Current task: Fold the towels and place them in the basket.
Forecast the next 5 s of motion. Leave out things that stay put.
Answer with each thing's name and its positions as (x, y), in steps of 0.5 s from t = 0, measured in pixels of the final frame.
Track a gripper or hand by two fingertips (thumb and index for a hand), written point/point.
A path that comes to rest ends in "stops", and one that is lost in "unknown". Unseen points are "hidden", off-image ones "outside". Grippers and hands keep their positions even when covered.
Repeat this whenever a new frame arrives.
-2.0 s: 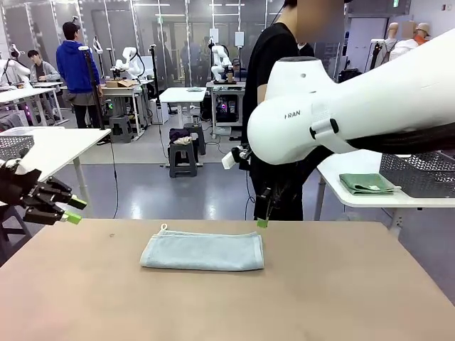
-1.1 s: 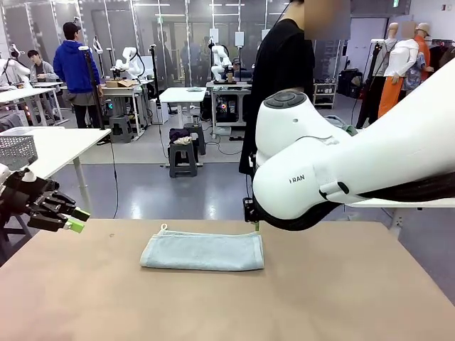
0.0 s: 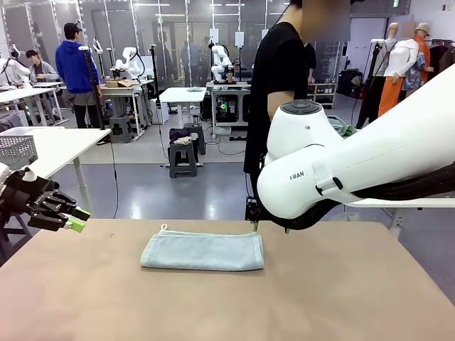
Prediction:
light blue towel: (203, 251) (203, 251) (203, 251) (203, 251) (203, 251) (205, 251) (207, 251) (215, 252) (226, 253) (237, 254) (223, 254)
light gray towel: (328, 127) (328, 127) (326, 130) (323, 125) (317, 114) (315, 122) (316, 124) (321, 126) (326, 130) (331, 133) hidden
hand on the left: outside outside outside outside (320, 123)/(323, 126) (322, 105)/(324, 107) (325, 99)/(328, 100) (331, 101)/(335, 103) (338, 105)/(341, 107) (346, 109)/(348, 112) outside
hand on the right: outside (328, 121)/(333, 119) (326, 136)/(334, 133) (323, 121)/(332, 119) (319, 95)/(325, 93) (320, 97)/(326, 97) (318, 98)/(324, 98) outside outside outside outside
robot's right gripper: (285, 231)/(256, 228) (283, 240)/(256, 237) (284, 244)/(258, 242) (273, 245)/(249, 243) (270, 251)/(249, 247) (264, 252)/(257, 251) (261, 251)/(260, 251) (271, 251)/(269, 250) (292, 238)/(290, 238) (276, 229)/(275, 229) (238, 234)/(236, 234)

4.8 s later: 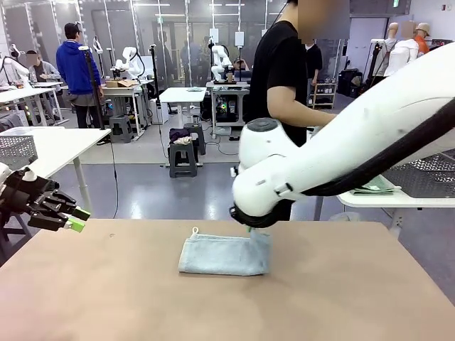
light blue towel: (227, 254) (216, 254) (211, 253) stops
hand on the right: outside (338, 102)/(344, 100) (337, 98)/(343, 95) outside outside outside outside outside outside outside (323, 124)/(338, 121)
robot's right gripper: (252, 229)/(251, 229) (214, 236)/(213, 236) (197, 230)/(195, 230) (199, 230)/(187, 227) (215, 233)/(198, 229) (250, 233)/(225, 225) (253, 234)/(228, 227) (253, 234)/(227, 227) (253, 234)/(227, 227) (255, 242)/(230, 234) (253, 253)/(229, 245)

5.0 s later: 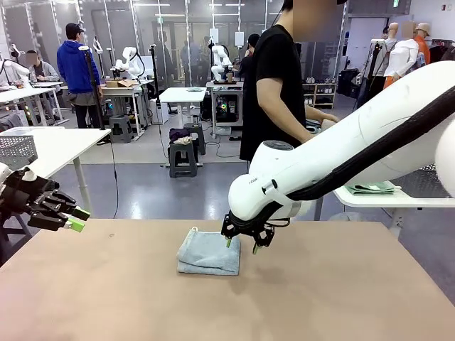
light blue towel: (210, 253) (210, 253) (210, 253) (209, 253) (225, 251) (264, 247) (303, 243) (336, 239) (351, 240) (355, 243) (355, 244)
hand on the left: outside outside outside outside outside outside outside (352, 174)/(352, 180) (299, 178)/(301, 185) (292, 179)/(289, 186) (307, 183)/(300, 189)
robot's right gripper: (253, 253)/(229, 245) (249, 254)/(225, 247) (242, 257)/(226, 252) (233, 255)/(232, 255) (232, 254)/(231, 254) (237, 250)/(235, 250) (305, 228)/(304, 228) (359, 221)/(357, 221) (371, 221)/(365, 220) (377, 207)/(355, 207) (359, 179)/(328, 178)

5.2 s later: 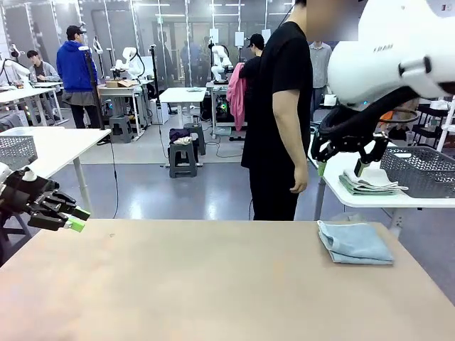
green towel: hidden hidden hidden (323, 136) (287, 147) (230, 164) (216, 178) (198, 232) (198, 269) (201, 279) (201, 277)
hand on the left: (306, 186)/(297, 192) (310, 175)/(304, 182) (314, 164)/(311, 172) (317, 141)/(319, 148) (294, 122)/(300, 128) (239, 136)/(240, 143) (195, 160)/(193, 166) (153, 158)/(146, 169) (160, 209)/(156, 218) (168, 229)/(167, 240) (168, 211)/(164, 223)
hand on the right: outside outside outside (320, 115)/(326, 116) (292, 113)/(294, 121) (250, 125)/(247, 136) (242, 148)/(237, 158) (261, 153)/(262, 166) (257, 213)/(260, 222) (253, 236)/(255, 244) (253, 210)/(263, 216)
robot's right gripper: (356, 175)/(322, 173) (364, 170)/(330, 167) stops

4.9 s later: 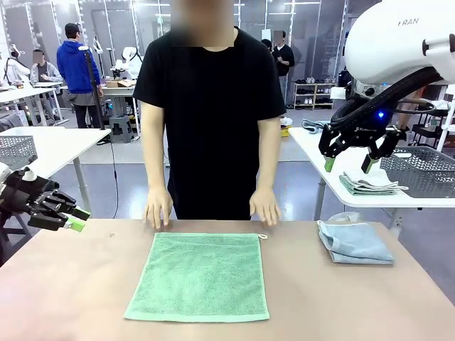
blue-gray towel: (318, 126) (318, 126) (318, 126) hidden hidden hidden hidden hidden hidden (323, 121) (323, 144)
hand on the left: (171, 212)/(166, 226) (159, 203)/(157, 212) (171, 203)/(169, 210) (204, 203)/(201, 208) (240, 193)/(236, 197) outside outside outside outside (323, 116)/(326, 119) (340, 129)/(343, 133)
hand on the right: (252, 215)/(263, 221) (259, 190)/(264, 196) (266, 174)/(268, 180) (278, 158)/(280, 163) outside outside outside outside (306, 100)/(313, 99) (322, 88)/(327, 87) (325, 112)/(330, 114)
robot's left gripper: (82, 228)/(88, 217) (82, 228)/(88, 217) (82, 228)/(88, 217) (72, 216)/(80, 194) (73, 232)/(87, 200) (85, 256)/(103, 221) (92, 267)/(110, 232) (92, 266)/(110, 231) (104, 278)/(120, 245) (120, 299)/(135, 267) (119, 312)/(132, 279)
robot's right gripper: (363, 172)/(329, 169) (363, 172)/(329, 169) (362, 171)/(328, 169) (337, 149)/(309, 157) (289, 157)/(277, 176) (269, 206)/(269, 232) (263, 218)/(263, 244) (263, 219)/(263, 245) (265, 246)/(266, 273) (260, 270)/(260, 298) (264, 292)/(264, 321)

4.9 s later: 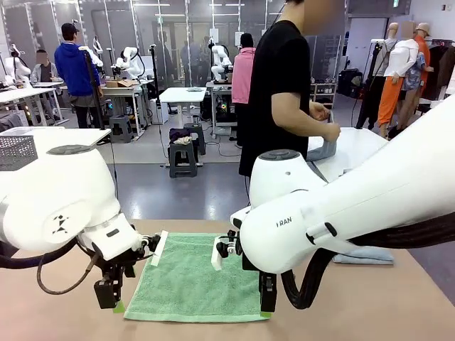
blue-gray towel: (323, 142) (325, 149) (370, 112) (357, 142) (351, 153) (350, 153) (348, 153) (345, 153) (342, 152) (344, 150) (346, 148)
hand on the left: (338, 127)/(340, 131) (350, 135)/(353, 139) (380, 93)/(384, 99) (354, 138)/(354, 145) (343, 158)/(342, 166) (341, 158)/(340, 166) (339, 155)/(338, 162) (337, 150)/(335, 157) (335, 145)/(333, 152) (355, 142)/(353, 150) (376, 141)/(374, 150)
hand on the right: (326, 110)/(330, 112) (323, 118)/(328, 119) (352, 81)/(358, 80) outside outside outside outside outside (313, 126)/(316, 129) (325, 130)/(329, 132) (337, 134)/(342, 136)
robot's left gripper: (119, 310)/(132, 277) (120, 321)/(133, 287) (120, 319)/(134, 286) (123, 328)/(135, 294) (127, 335)/(139, 301) (130, 333)/(143, 300) (130, 332)/(141, 299) (131, 331)/(143, 298) (133, 329)/(141, 308) (138, 316)/(140, 312) (138, 313)/(138, 311)
robot's right gripper: (264, 289)/(264, 317) (262, 299)/(264, 328) (261, 299)/(263, 328) (263, 301)/(265, 330) (263, 306)/(265, 335) (262, 305)/(263, 335) (262, 308)/(263, 338) (262, 309)/(263, 338) (262, 314)/(263, 337) (261, 318)/(261, 324) (261, 320)/(261, 321)

